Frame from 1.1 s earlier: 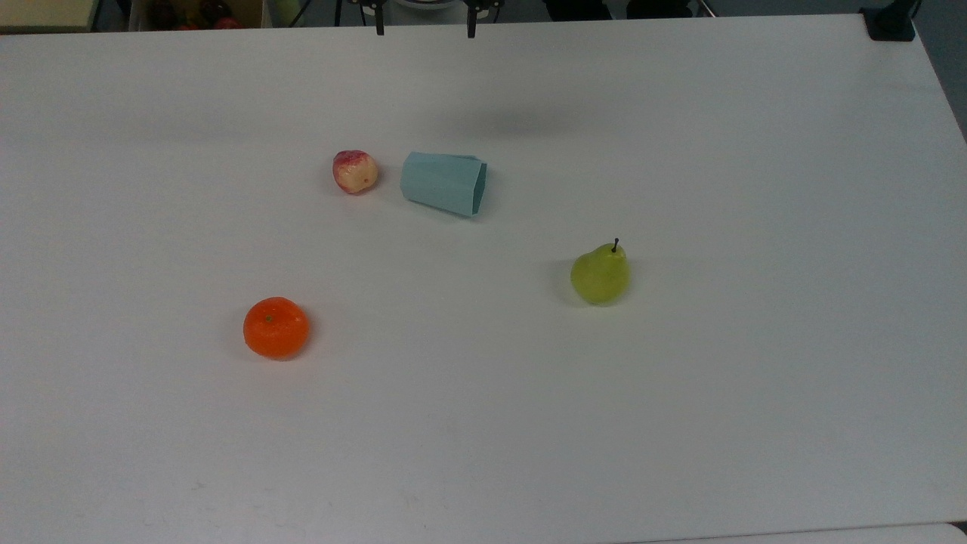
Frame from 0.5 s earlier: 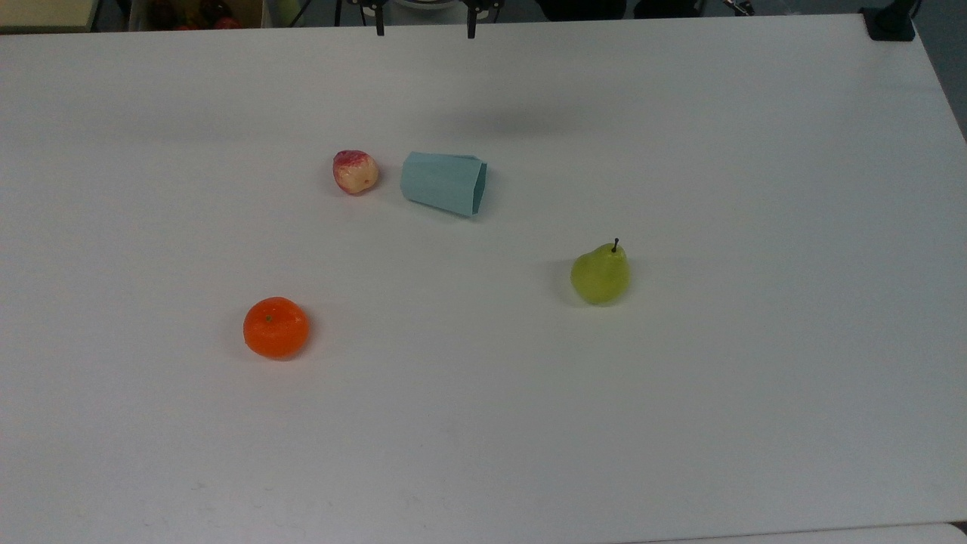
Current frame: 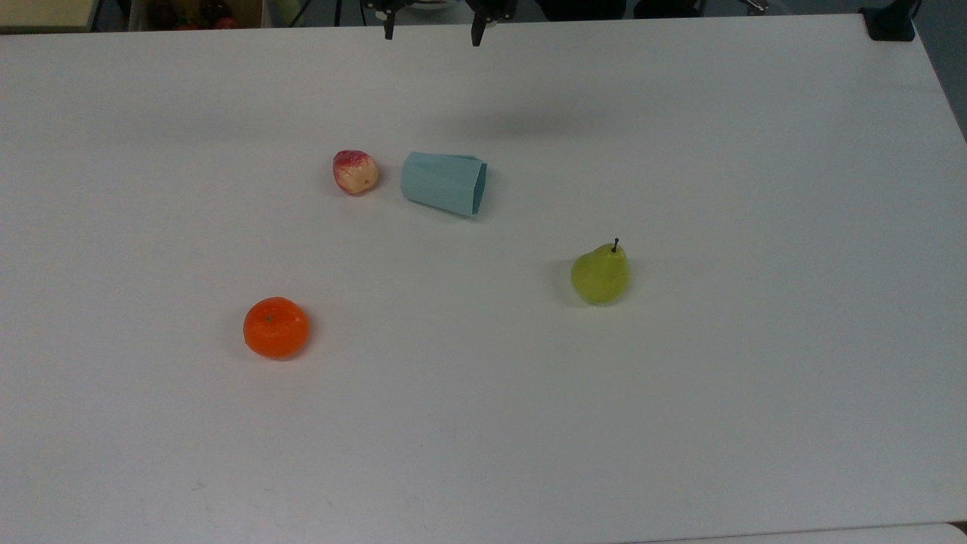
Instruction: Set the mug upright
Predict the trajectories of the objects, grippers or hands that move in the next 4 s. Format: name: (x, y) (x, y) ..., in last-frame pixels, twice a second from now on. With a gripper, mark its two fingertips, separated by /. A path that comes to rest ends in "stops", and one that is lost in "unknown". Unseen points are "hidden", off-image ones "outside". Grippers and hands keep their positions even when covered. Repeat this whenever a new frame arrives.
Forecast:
teal faceted mug: (444, 183) (444, 183) (444, 183) (438, 182) (425, 174) (440, 155) (489, 148) (516, 177) (514, 183)
gripper: (392, 33)/(471, 40) (439, 77)/(502, 95) (455, 133)/(500, 156) (432, 156)/(468, 182) (423, 159)/(429, 163) (411, 138)/(415, 140) (471, 137)/(477, 137) (487, 184)/(492, 182) (456, 181)/(493, 169)

